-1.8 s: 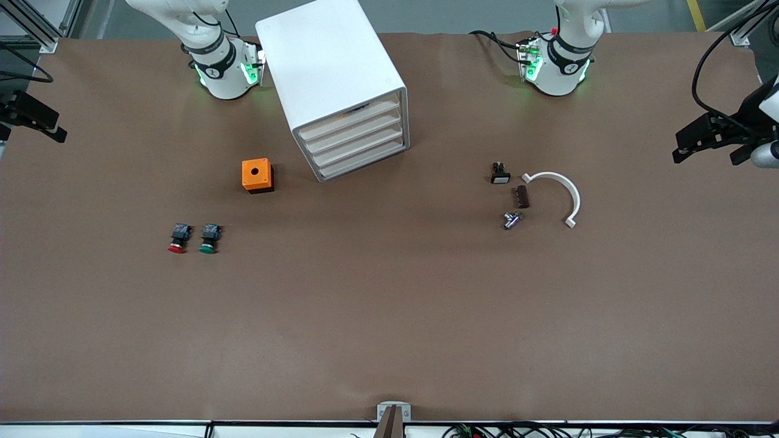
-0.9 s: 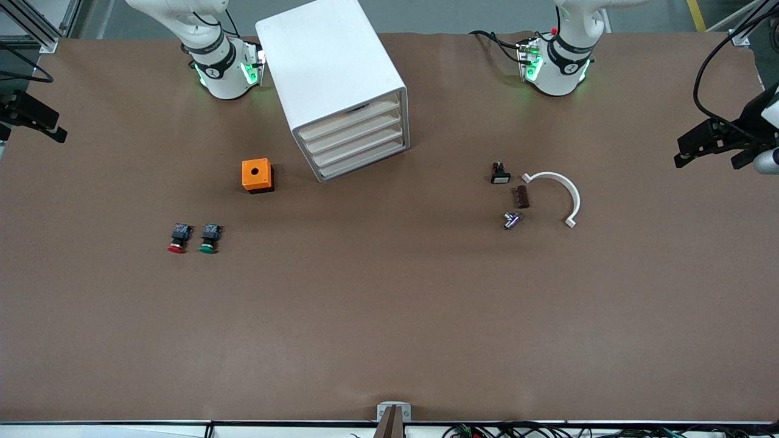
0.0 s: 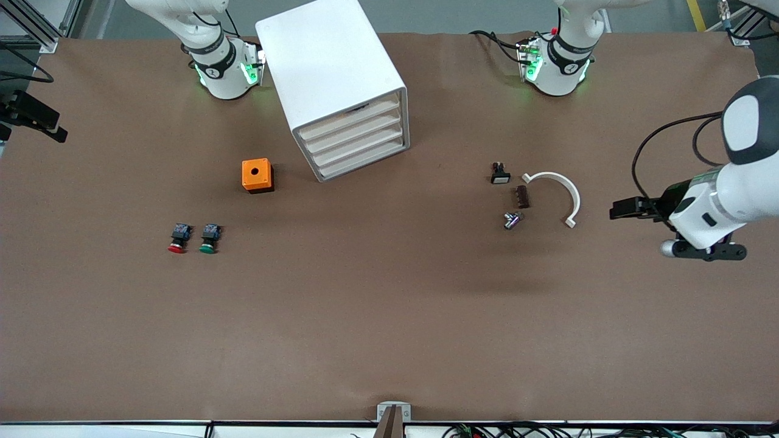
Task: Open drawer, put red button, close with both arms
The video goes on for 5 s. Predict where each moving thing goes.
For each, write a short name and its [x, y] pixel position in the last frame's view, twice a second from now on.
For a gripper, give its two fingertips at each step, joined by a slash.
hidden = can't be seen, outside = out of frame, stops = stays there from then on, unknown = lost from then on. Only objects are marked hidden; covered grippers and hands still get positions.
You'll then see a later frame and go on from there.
robot's left gripper: [611, 215]/[651, 218] [550, 232]/[587, 228] [500, 224]/[535, 215] [451, 220]/[478, 197] [419, 207]/[437, 174] [411, 195]/[421, 161] [411, 178]/[414, 149] [398, 158]/[398, 133] [391, 146]/[391, 135] [384, 132]/[383, 121] [381, 116]/[381, 111]
robot's right gripper: [11, 136]/[63, 138] [11, 136]/[64, 138] [11, 136]/[64, 138] [11, 136]/[64, 138] [11, 136]/[64, 138] [11, 136]/[64, 138] [11, 136]/[64, 138] [10, 135]/[63, 137] [32, 162]/[80, 163] [28, 192]/[72, 197] [43, 212]/[83, 217]

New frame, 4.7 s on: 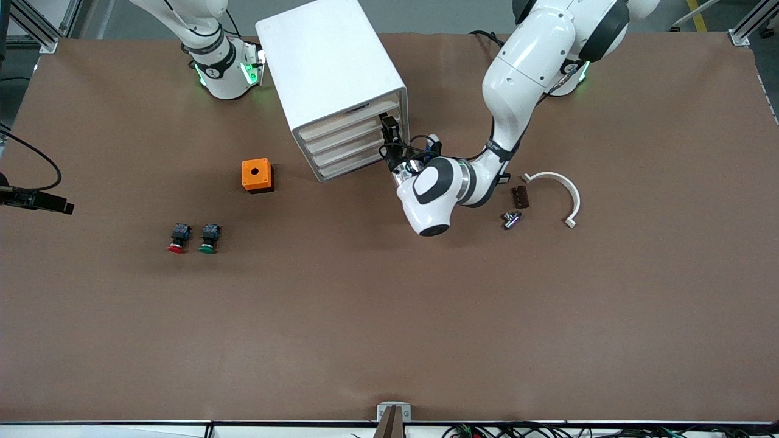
red push button: [179, 238] [179, 238] [179, 238] [179, 238] [179, 238] [179, 238] [179, 238] [179, 238] [179, 238] [175, 238] [210, 219]
white drawer: [342, 102] [345, 110] [348, 117] [355, 134] [362, 151] stops
robot's left gripper: [382, 122]/[381, 113] [381, 115]/[381, 113] [385, 121]/[385, 119] [396, 151]/[396, 148] [403, 168]/[403, 165] [407, 176]/[406, 170] [408, 184]/[407, 169] [407, 194]/[412, 167] [411, 206]/[425, 175] [428, 226]/[448, 195] [438, 253]/[461, 225]
robot's right gripper: [28, 204]/[70, 210] [52, 220]/[92, 225] [81, 225]/[118, 232] [112, 217]/[146, 223] [129, 220]/[161, 227] [147, 228]/[176, 236] [161, 228]/[189, 236] [164, 227]/[191, 235] [176, 226]/[191, 231] [176, 228]/[188, 231] [181, 211]/[194, 217]

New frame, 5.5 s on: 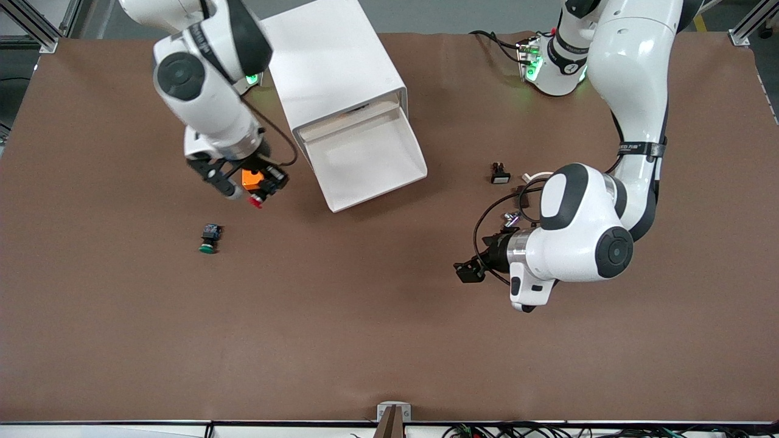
red push button: [262, 193] [316, 163] [357, 160] [370, 161] stops
robot's left gripper: [457, 267]/[483, 243] [458, 273]/[486, 251] [446, 273]/[476, 252] [429, 265]/[458, 244] [411, 248]/[441, 229] [401, 241]/[432, 223] [401, 240]/[432, 222] [401, 240]/[432, 222] [401, 240]/[432, 222] [398, 233]/[428, 216] [385, 219]/[416, 204]
robot's right gripper: [272, 174]/[284, 184] [326, 145]/[337, 155] [366, 147]/[376, 157] [378, 149]/[387, 160] [368, 142]/[377, 153] [373, 143]/[381, 154] [376, 145]/[384, 156] [369, 135]/[392, 160] [323, 145]/[359, 162] [219, 166]/[264, 173] [112, 177]/[159, 176]

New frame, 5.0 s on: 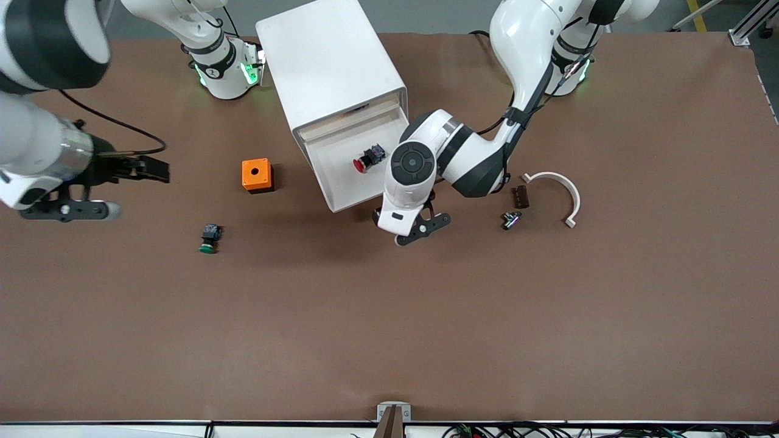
red push button: [369, 158] [369, 158] [365, 151] [360, 139] [355, 128] hidden hidden hidden hidden hidden hidden
white drawer: [364, 156] [364, 156] [361, 148] [356, 137] [351, 125] [345, 110] [343, 104] stops
robot's left gripper: [386, 220]/[417, 205] [377, 208]/[409, 195] [366, 197]/[398, 185] [357, 186]/[388, 174] [349, 173]/[379, 161] [342, 159]/[372, 147] [338, 153]/[368, 141] [337, 150]/[367, 138] [337, 152]/[367, 140] [347, 174]/[377, 159] [375, 208]/[403, 187]
robot's right gripper: [121, 178]/[168, 177] [49, 170]/[95, 169] [45, 171]/[91, 170] [48, 173]/[93, 172] [63, 171]/[107, 170] [61, 166]/[105, 165] [27, 164]/[77, 165] [8, 157]/[61, 158] [8, 145]/[61, 146] [10, 139]/[63, 139] [7, 137]/[60, 137]

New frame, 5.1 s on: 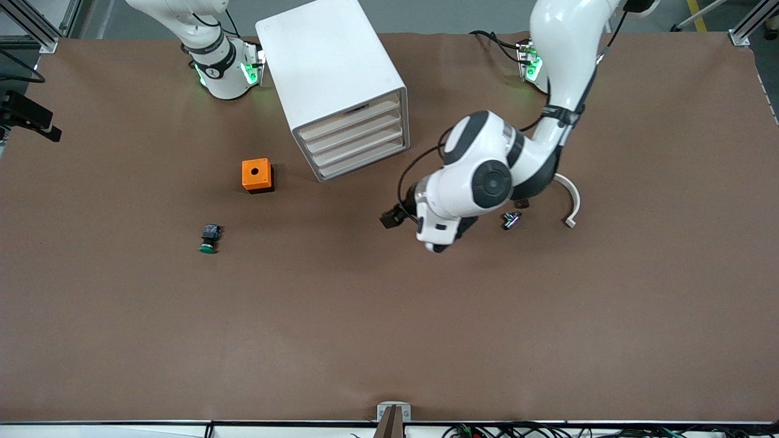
robot's left gripper: [386, 217]/[413, 195] [438, 247]/[463, 221] [476, 265]/[501, 240] [543, 244]/[577, 231] [584, 223]/[623, 219] [598, 206]/[638, 205] [627, 186]/[671, 186] [655, 179]/[704, 178] [657, 174]/[708, 174] stops

